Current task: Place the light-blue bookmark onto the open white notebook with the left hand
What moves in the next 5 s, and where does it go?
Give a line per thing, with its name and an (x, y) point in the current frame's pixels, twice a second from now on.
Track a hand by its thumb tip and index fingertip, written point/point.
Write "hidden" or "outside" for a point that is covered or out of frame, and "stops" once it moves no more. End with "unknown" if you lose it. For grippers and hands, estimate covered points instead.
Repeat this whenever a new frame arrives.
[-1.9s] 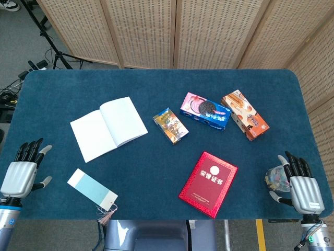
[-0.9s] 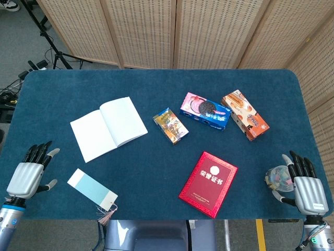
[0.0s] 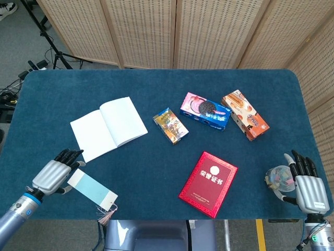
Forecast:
left robot hand: (72, 187)/(85, 164) (74, 193)/(91, 173) (73, 194)/(91, 175) (74, 195)/(92, 177) (74, 196)/(93, 178) (75, 196)/(93, 178) (77, 195)/(94, 176) (77, 194)/(94, 176) (78, 194)/(94, 176) stops

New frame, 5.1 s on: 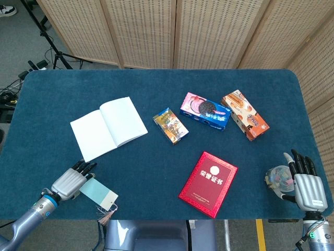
light-blue bookmark with tassel: (93, 189) (94, 189) (92, 180) (90, 167) (89, 156) (87, 142) (91, 138) (96, 137) (96, 136) (96, 136) (93, 138)
left robot hand: (79, 192)/(94, 175) (80, 191)/(94, 175) (77, 182)/(91, 165) (76, 169)/(89, 153) (75, 158)/(88, 142) (73, 145)/(86, 129) (77, 140)/(90, 124) (83, 138)/(96, 124) (82, 136)/(96, 122) (83, 136)/(97, 122) (80, 138)/(94, 124)
right robot hand: (274, 189)/(284, 153) (275, 189)/(285, 153) (275, 189)/(285, 153) (276, 189)/(287, 153) (276, 188)/(287, 152) (278, 187)/(288, 152) (280, 187)/(292, 152) stops

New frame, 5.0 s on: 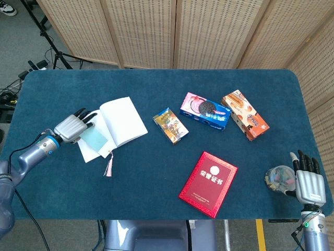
left robot hand: (80, 138)/(94, 124) (81, 135)/(95, 121) (80, 136)/(93, 121) (79, 136)/(91, 121) (80, 137)/(92, 122) (79, 136)/(92, 119) (79, 134)/(92, 113) (80, 137)/(90, 113) (77, 148)/(84, 120) (62, 158)/(68, 134) (56, 158)/(63, 137)
right robot hand: (280, 186)/(291, 153) (280, 186)/(291, 153) (279, 186)/(290, 153) (278, 186)/(290, 153) (279, 186)/(290, 153) (279, 186)/(290, 153) (278, 186)/(289, 153) (276, 187)/(287, 153) (274, 187)/(284, 152) (272, 187)/(282, 151) (271, 186)/(281, 150)

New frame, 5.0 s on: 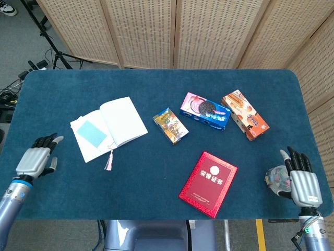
light-blue bookmark with tassel: (92, 134) (92, 134) (92, 134) (92, 134) (92, 134) (92, 134) (93, 134) (95, 133) (98, 132) (101, 131) (101, 131)
left robot hand: (55, 158)/(63, 138) (57, 154)/(65, 135) (62, 148)/(71, 131) (67, 148)/(74, 132) (71, 146)/(79, 131) (74, 146)/(81, 132) (76, 145)/(83, 131) (79, 143)/(85, 129) (82, 142)/(89, 127) (85, 140)/(92, 125) (86, 139)/(93, 124)

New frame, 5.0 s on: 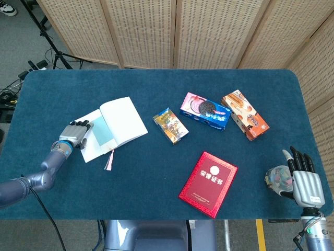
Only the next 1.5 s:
left robot hand: (86, 139)/(93, 124) (86, 136)/(92, 121) (75, 147)/(79, 119) (52, 166)/(50, 133)

